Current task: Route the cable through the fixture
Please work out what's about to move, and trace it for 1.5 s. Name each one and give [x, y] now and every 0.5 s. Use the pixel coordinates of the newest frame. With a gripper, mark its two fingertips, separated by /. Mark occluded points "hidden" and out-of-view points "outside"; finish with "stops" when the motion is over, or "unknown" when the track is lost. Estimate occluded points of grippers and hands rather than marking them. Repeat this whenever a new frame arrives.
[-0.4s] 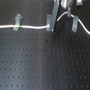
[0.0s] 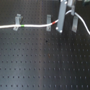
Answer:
white cable with colored markers: [50, 24] [51, 22] [50, 24] [48, 26]
robot gripper: [73, 15]/[73, 13] [77, 12]/[77, 10] [72, 14]/[73, 12] [67, 15]/[68, 14]

